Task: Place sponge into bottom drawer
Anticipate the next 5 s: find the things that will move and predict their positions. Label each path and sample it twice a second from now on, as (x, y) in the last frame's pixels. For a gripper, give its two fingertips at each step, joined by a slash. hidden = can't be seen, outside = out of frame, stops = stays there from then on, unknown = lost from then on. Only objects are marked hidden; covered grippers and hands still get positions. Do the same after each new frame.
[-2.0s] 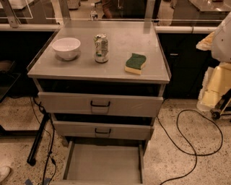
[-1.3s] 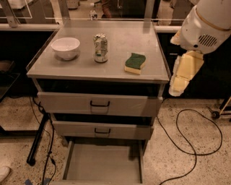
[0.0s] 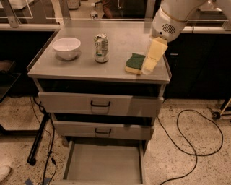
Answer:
robot gripper with yellow fingers: (146, 73)/(149, 51) (145, 72)/(149, 50) (143, 67)/(146, 47) (134, 57)/(138, 39) (132, 57)/(136, 39) (133, 59)/(137, 42) (133, 61)/(137, 44) (132, 64)/(136, 47) (130, 67)/(134, 49) (129, 69)/(134, 51) (129, 72)/(135, 54)

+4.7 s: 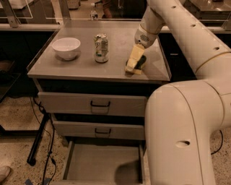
green and yellow sponge: (136, 64) (136, 64) (136, 64) (136, 64) (136, 64) (137, 60) (141, 60) (145, 61) (146, 64) (147, 80) (149, 87)
robot gripper with yellow fingers: (129, 70)/(134, 52) (130, 74)/(135, 55) (130, 74)/(136, 57) (130, 73)/(136, 58) (131, 72)/(136, 58) (131, 69)/(137, 54) (135, 68)/(141, 54) (139, 70)/(145, 55) (139, 73)/(145, 57) (141, 89)/(147, 73) (142, 96)/(148, 80)

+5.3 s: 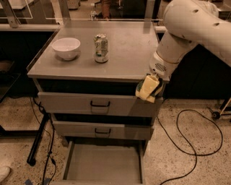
green and yellow sponge: (149, 88) (148, 101) (145, 109) (140, 126) (133, 146) (131, 149) (126, 159) (123, 161) (123, 162) (120, 164) (119, 165)
robot gripper with yellow fingers: (142, 98)/(149, 82) (140, 110)/(147, 94) (138, 118)/(144, 102) (132, 134)/(140, 119) (125, 154)/(132, 140) (123, 156)/(131, 143) (117, 164)/(125, 152) (113, 165)/(121, 154) (113, 167)/(121, 155) (110, 167)/(118, 157) (109, 168)/(117, 158)

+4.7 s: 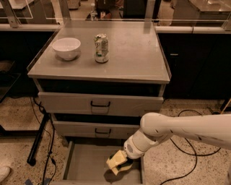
green and yellow sponge: (120, 164) (118, 165) (114, 171) (110, 175) (108, 176) (108, 175) (108, 172) (108, 171) (108, 168) (109, 165) (110, 164)
robot gripper with yellow fingers: (110, 167)/(118, 157) (108, 168)/(116, 158) (105, 173)/(113, 164) (100, 177)/(107, 167) (98, 178)/(106, 168) (99, 175)/(106, 166) (99, 172)/(106, 164) (99, 171)/(106, 163) (100, 167)/(106, 160) (101, 163)/(107, 156) (101, 162)/(108, 155)

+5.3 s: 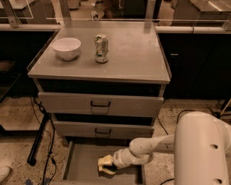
green and yellow sponge: (108, 166) (107, 168) (108, 168) (107, 167) (106, 167) (105, 168) (104, 169) (102, 171) (101, 169) (100, 166) (99, 165)
robot gripper with yellow fingers: (99, 164)/(106, 158) (99, 165)/(105, 159) (100, 164)/(107, 159) (99, 164)/(106, 159) (97, 163)/(104, 158) (96, 164)/(103, 160) (95, 165)/(102, 161) (93, 167)/(101, 163) (92, 165)/(99, 161) (91, 162)/(99, 158) (91, 161)/(99, 157)

